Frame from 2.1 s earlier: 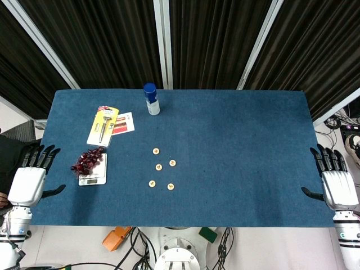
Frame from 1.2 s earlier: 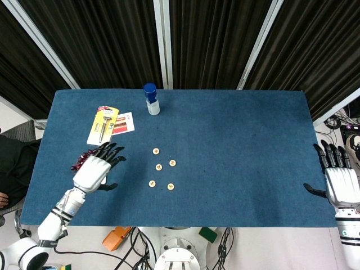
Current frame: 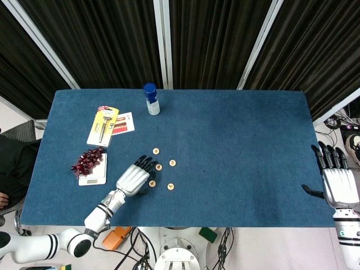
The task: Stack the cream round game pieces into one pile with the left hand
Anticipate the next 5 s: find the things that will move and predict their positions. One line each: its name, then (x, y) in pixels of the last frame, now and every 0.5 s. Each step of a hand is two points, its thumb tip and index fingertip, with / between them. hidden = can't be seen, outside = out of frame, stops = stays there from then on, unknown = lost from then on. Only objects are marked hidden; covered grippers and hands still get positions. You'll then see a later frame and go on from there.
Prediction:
cream round game piece: (152, 183) (152, 183) (154, 180) (159, 167) stops
left robot hand: (148, 190)/(154, 178) (150, 188)/(154, 179) (152, 184)/(156, 175) (157, 171)/(161, 162) (156, 171)/(159, 161) (156, 171)/(160, 162) (156, 171)/(159, 160) (155, 164)/(157, 152) (153, 156)/(156, 145) (154, 156)/(157, 146) (156, 160)/(159, 150)

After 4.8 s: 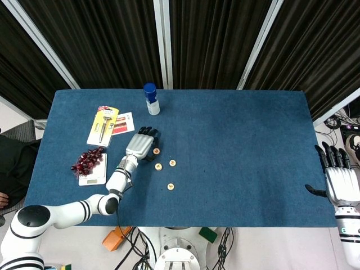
cream round game piece: (156, 151) (161, 161) (162, 166) (159, 166) (160, 166) (159, 166) (158, 167) (158, 167) hidden hidden hidden
left robot hand: (154, 156)/(157, 146) (159, 165)/(162, 156) (160, 171)/(163, 162) (157, 170)/(161, 161) (157, 170)/(161, 161) (156, 171)/(160, 161) (158, 171)/(162, 159) (164, 170)/(170, 156) (169, 169)/(173, 157) stops

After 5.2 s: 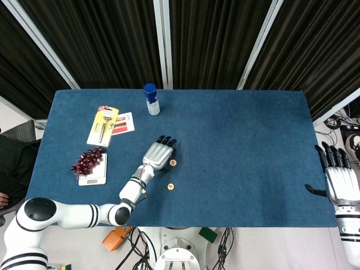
cream round game piece: (173, 163) (164, 165) (160, 166) (158, 166) (158, 166) (158, 166) hidden (158, 166) (158, 166) hidden hidden
cream round game piece: (170, 187) (170, 187) (170, 187) (170, 187) (170, 187) (170, 187) (170, 187) (170, 187) (170, 187) (169, 180) (166, 168)
left robot hand: (170, 167)/(173, 158) (161, 169)/(164, 160) (158, 170)/(160, 161) (156, 170)/(158, 161) (156, 171)/(157, 161) (163, 172)/(166, 161) (170, 184)/(175, 173) (169, 191)/(175, 180) (168, 191)/(174, 182) (167, 184)/(171, 175) (164, 173)/(168, 164)

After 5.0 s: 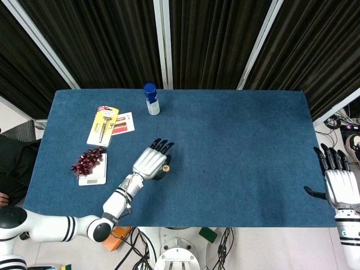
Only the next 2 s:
cream round game piece: (166, 168) (160, 167) stops
left robot hand: (164, 173)/(168, 164) (159, 171)/(161, 161) (156, 170)/(159, 161) (156, 170)/(159, 161) (153, 167)/(157, 151)

